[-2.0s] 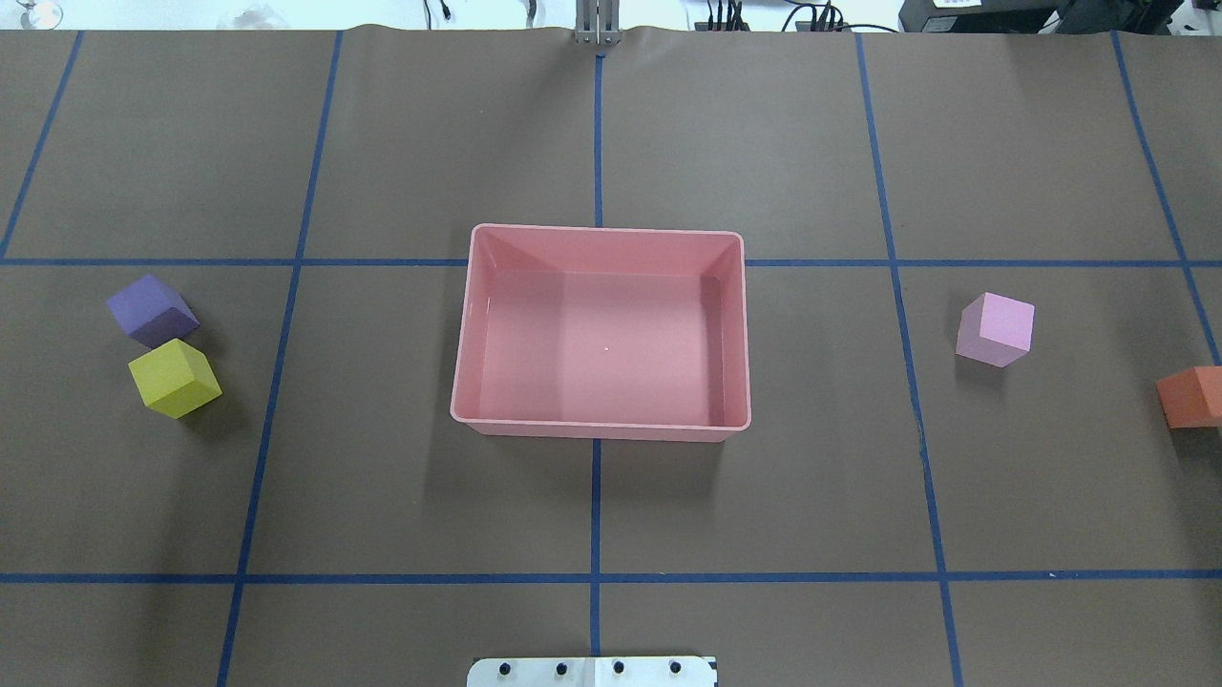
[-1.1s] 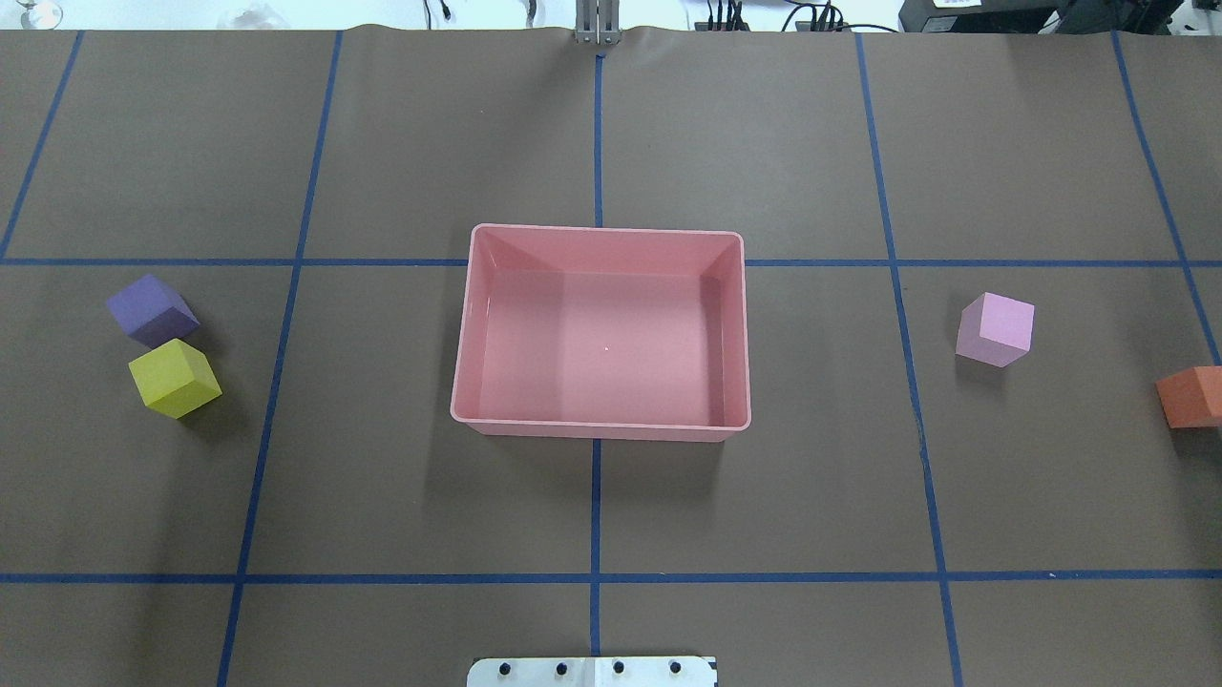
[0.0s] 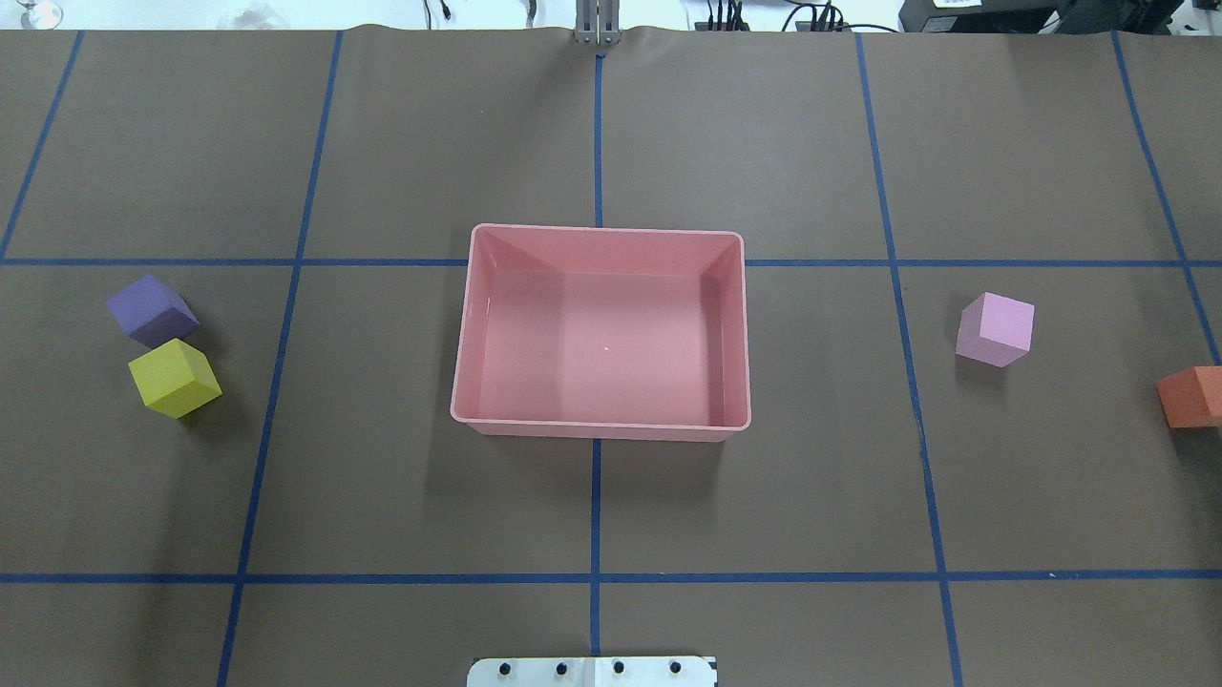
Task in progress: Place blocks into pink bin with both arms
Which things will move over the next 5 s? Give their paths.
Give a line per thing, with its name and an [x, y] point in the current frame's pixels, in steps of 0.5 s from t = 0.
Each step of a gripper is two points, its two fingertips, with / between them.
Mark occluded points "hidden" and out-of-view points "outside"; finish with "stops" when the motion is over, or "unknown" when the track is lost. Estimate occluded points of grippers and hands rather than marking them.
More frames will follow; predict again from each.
orange block: [1195, 397] [1195, 397] [1195, 397] [1195, 397] [1195, 397] [1195, 397] [1183, 376] [1168, 350] [1081, 263] [828, 257] [714, 297]
robot's right gripper: outside outside [1215, 384]/outside [1209, 389]/outside [1195, 385]/outside [1195, 388]/outside [1188, 396]/outside [1170, 375]/[1213, 375] [1073, 261]/[1118, 269] [805, 229]/[853, 246] [642, 283]/[689, 303]

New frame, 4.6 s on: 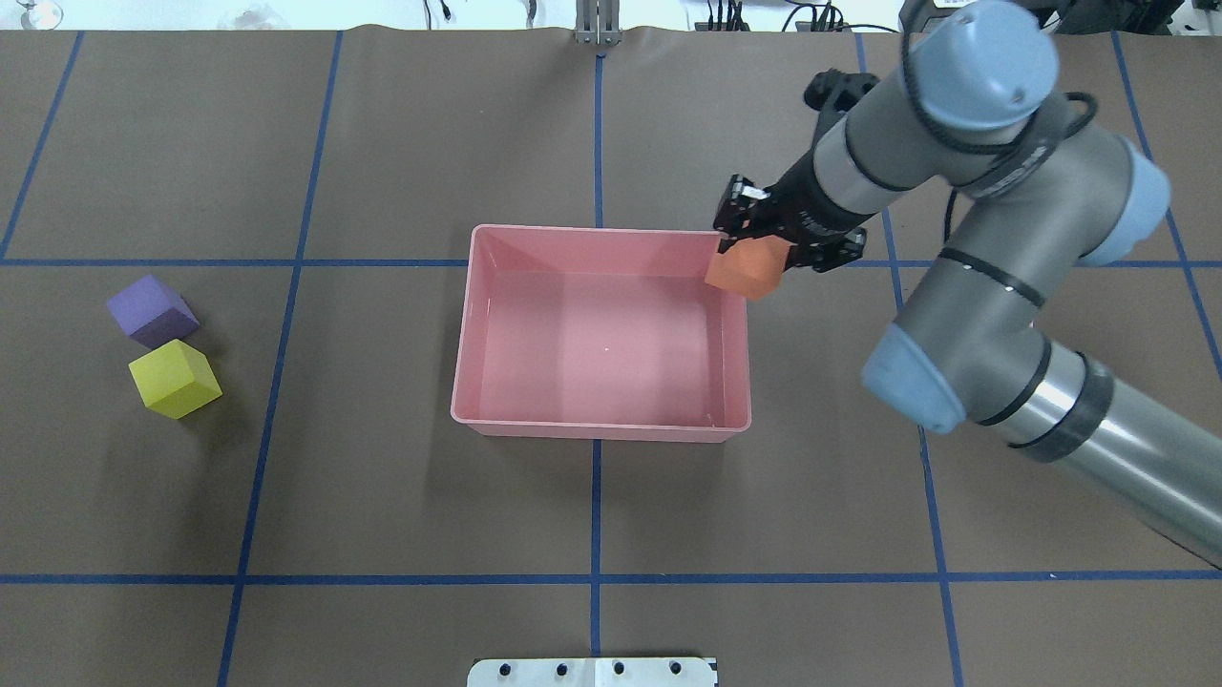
orange block: [747, 263] [701, 310] [658, 353] [654, 355] stops
yellow block: [176, 378] [176, 378] [176, 378] [176, 378] [176, 378] [176, 378] [178, 378] [281, 345] [419, 307] [535, 347] [550, 352]
robot's left gripper: outside outside/[13, 286] [57, 318]/[128, 296] [132, 359]/[201, 328] [134, 375]/[204, 345] [127, 387]/[198, 357] [144, 390]/[200, 366] [224, 354]/[261, 332] [405, 309]/[442, 281] [513, 349]/[551, 324] [532, 357]/[569, 335]
robot's right gripper: [726, 248]/[774, 267] [635, 299]/[682, 318] [637, 338]/[684, 355] [629, 334]/[699, 358] [643, 316]/[713, 342] [662, 273]/[732, 303] [721, 225]/[791, 260] [796, 213]/[866, 245] [898, 236]/[972, 254] [966, 254]/[1042, 264] [981, 270]/[1056, 281]

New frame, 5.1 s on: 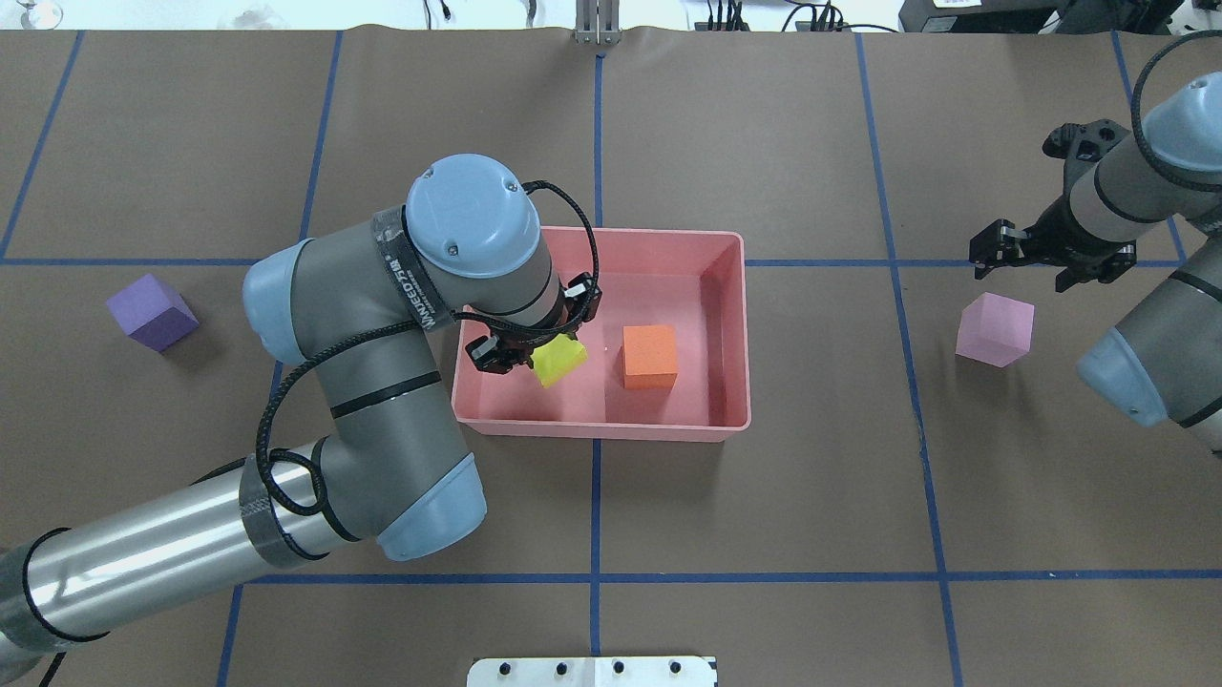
pink block: [995, 328] [995, 328] [995, 328] [995, 329] [988, 327] [928, 279] [782, 266] [637, 303] [613, 301] [603, 308] [593, 318]
robot's left gripper: [533, 358]/[569, 335] [537, 368]/[576, 344] [523, 372]/[590, 332] [524, 371]/[591, 331] [528, 365]/[597, 324] [430, 360]/[509, 328] [257, 318]/[342, 305] [143, 280]/[231, 281] [109, 260]/[195, 266] [54, 251]/[140, 260] [50, 269]/[135, 254]
robot's right gripper: [980, 273]/[1055, 284] [978, 294]/[1051, 310] [973, 302]/[1045, 318] [971, 313]/[1042, 328] [967, 325]/[1012, 335] [933, 271]/[979, 285] [762, 241]/[808, 264] [617, 286]/[661, 309] [596, 282]/[638, 304] [607, 271]/[647, 292] [617, 249]/[682, 285]

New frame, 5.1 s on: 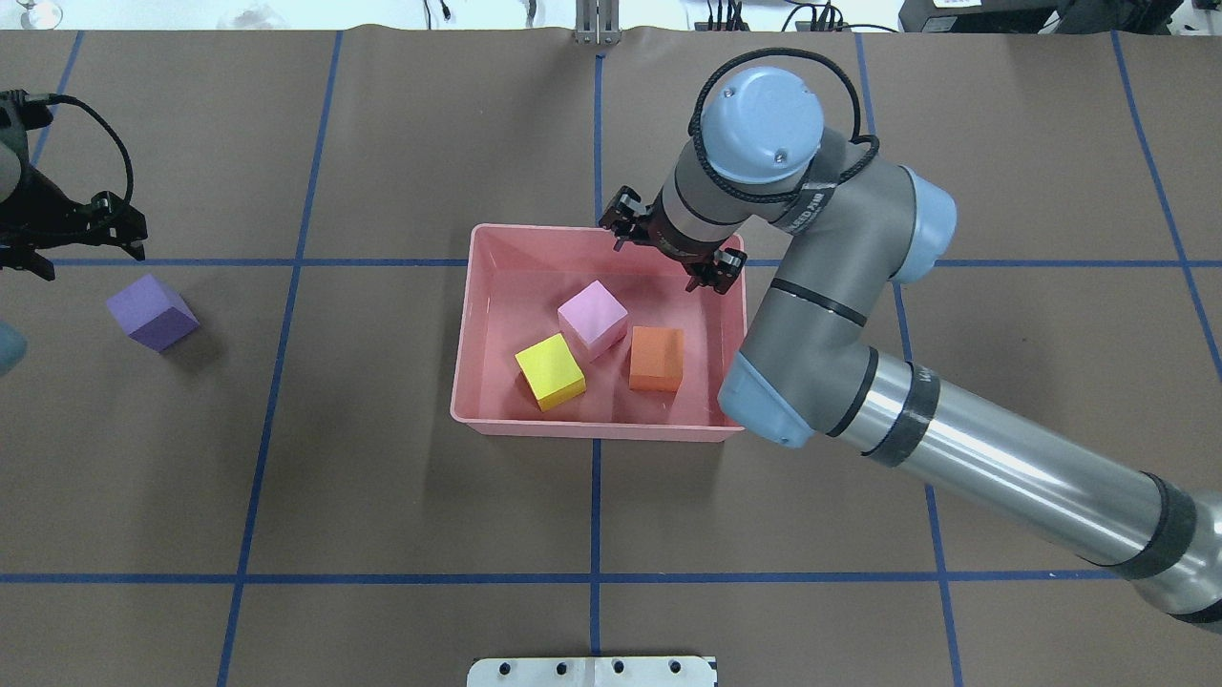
purple block: [153, 311] [153, 311] [152, 312] [151, 313] [151, 313] [153, 313] [151, 316] [159, 315] [278, 263] [488, 260] [541, 311]
robot's left gripper: [54, 271]/[138, 253] [86, 286]/[158, 257] [112, 309]/[182, 278] [110, 314]/[180, 283] [110, 314]/[180, 283] [102, 320]/[173, 290] [108, 336]/[178, 307] [141, 333]/[186, 314] [258, 280]/[300, 255] [463, 277]/[505, 244] [569, 383]/[611, 352]
robot's right gripper: [626, 246]/[692, 283] [718, 224]/[785, 262] [730, 223]/[797, 261] [731, 223]/[799, 260] [732, 223]/[799, 260] [733, 223]/[800, 260] [737, 223]/[804, 260] [744, 216]/[811, 254] [824, 218]/[893, 249] [912, 227]/[985, 248] [928, 231]/[1002, 250]

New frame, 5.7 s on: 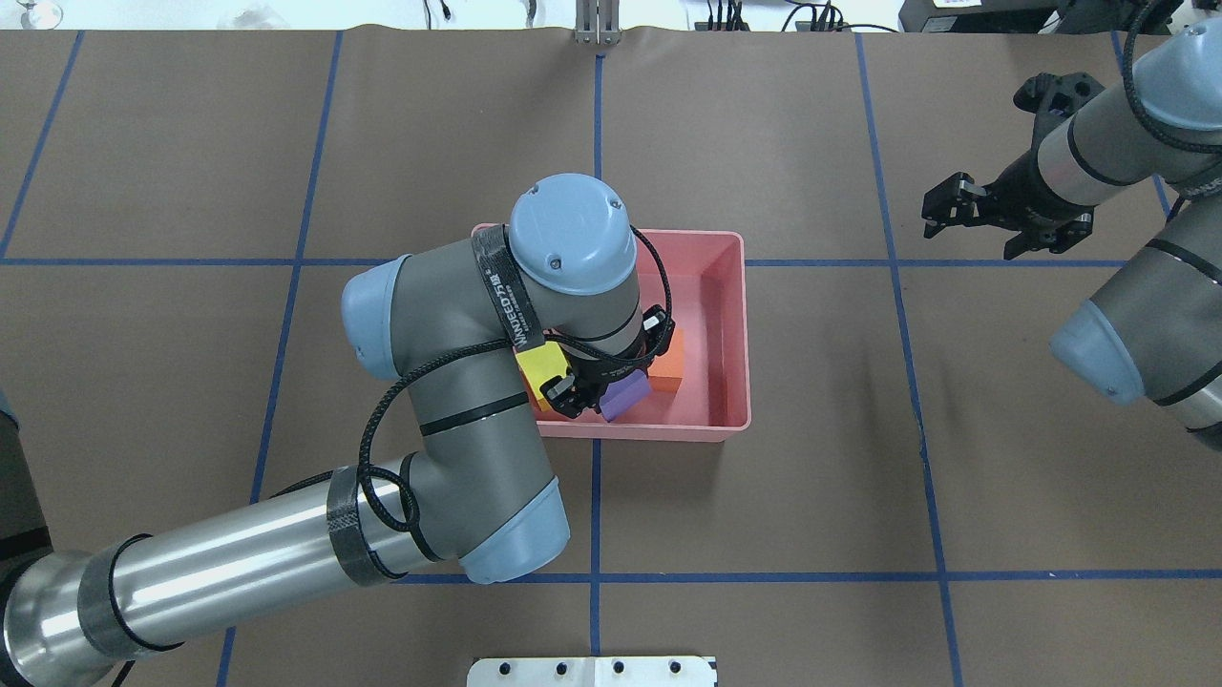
robot's left gripper: [598, 402]/[638, 373] [585, 404]/[650, 358] [458, 329]/[533, 290] [123, 266]/[210, 257] outside outside outside outside outside stops
robot's right gripper: [930, 233]/[1003, 251] [930, 233]/[1003, 252] [993, 219]/[1069, 235] [1152, 218]/outside outside outside outside outside stops

